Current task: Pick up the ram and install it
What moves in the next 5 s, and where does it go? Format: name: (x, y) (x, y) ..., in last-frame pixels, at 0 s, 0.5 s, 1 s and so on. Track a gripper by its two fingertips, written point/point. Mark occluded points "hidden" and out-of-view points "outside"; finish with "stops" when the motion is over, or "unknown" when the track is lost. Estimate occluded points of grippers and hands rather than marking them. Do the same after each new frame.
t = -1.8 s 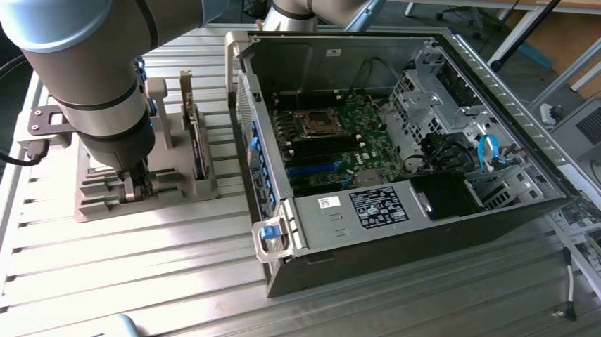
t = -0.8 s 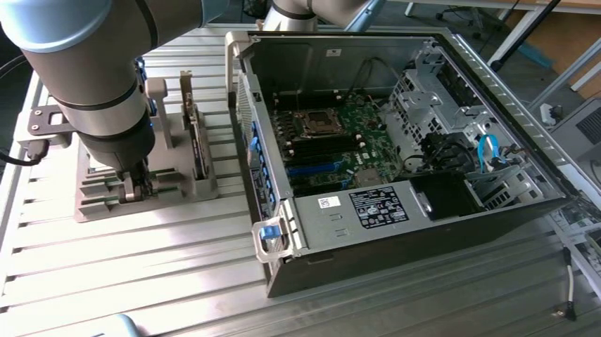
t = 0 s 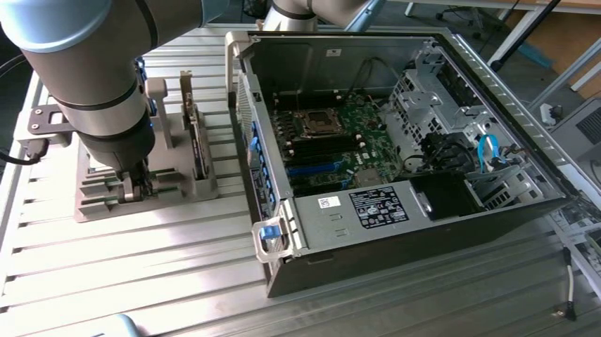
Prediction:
green RAM stick: (131, 197) (130, 195) (130, 194) (129, 193) (129, 192) (128, 190) (127, 188) (126, 186) (125, 184) stops
black robot gripper: (145, 195)/(144, 192) (144, 194)/(143, 191) (144, 192)/(143, 189) (143, 191)/(142, 188) (143, 190)/(142, 187) (142, 188)/(141, 185) (141, 186)/(140, 184) (140, 184)/(139, 182) (139, 182)/(138, 179) stops

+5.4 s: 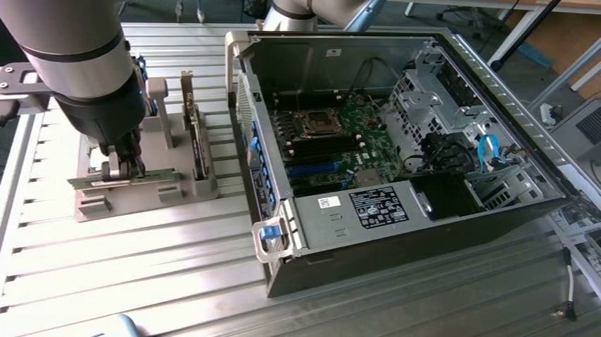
green RAM stick: (122, 179) (121, 177) (119, 175) (117, 173) (116, 170) (115, 168) (113, 166) (112, 164) (111, 161) (109, 158) (108, 155)
black robot gripper: (136, 176)/(135, 173) (135, 174)/(134, 171) (134, 172)/(133, 169) (133, 170)/(132, 167) (132, 168)/(131, 165) (131, 165)/(130, 162) (130, 163)/(129, 160) (129, 161)/(128, 158) (127, 158)/(126, 156) (126, 155)/(125, 152) (124, 152)/(123, 149)

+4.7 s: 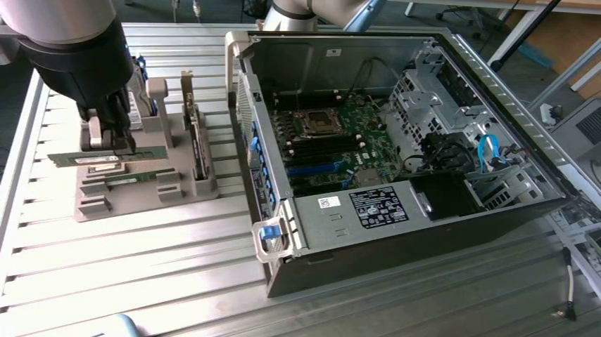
green RAM stick: (109, 156) (107, 154) (105, 151) (104, 148) (102, 146) (100, 142) (98, 139) (97, 137) (95, 134) (93, 131) (91, 128)
black robot gripper: (125, 154)/(124, 151) (123, 151)/(122, 148) (122, 148)/(121, 145) (121, 145)/(120, 143) (120, 143)/(119, 140) (118, 139)/(117, 137) (116, 136)/(115, 133) (115, 133)/(114, 131) (114, 130)/(113, 127) (112, 127)/(111, 124) (110, 124)/(109, 122)

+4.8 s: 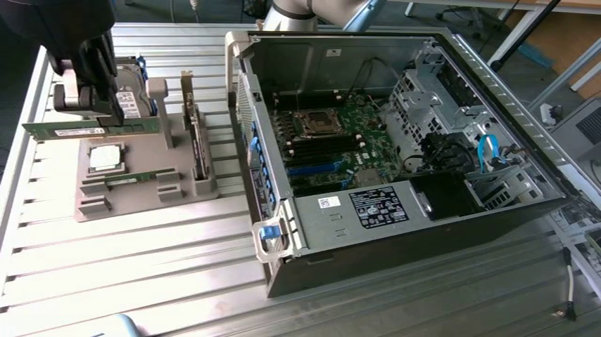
green RAM stick: (92, 129) (91, 127) (89, 124) (88, 122) (86, 119) (85, 118) (85, 118) (89, 118) (93, 117) (103, 116) (109, 116)
black robot gripper: (111, 125)/(110, 123) (110, 123)/(109, 120) (109, 120)/(108, 118) (108, 118)/(107, 115) (107, 115)/(106, 112) (106, 114)/(105, 111) (106, 114)/(105, 111) (110, 114)/(109, 111) (114, 113)/(113, 110) (123, 113)/(122, 110) (129, 112)/(128, 110)

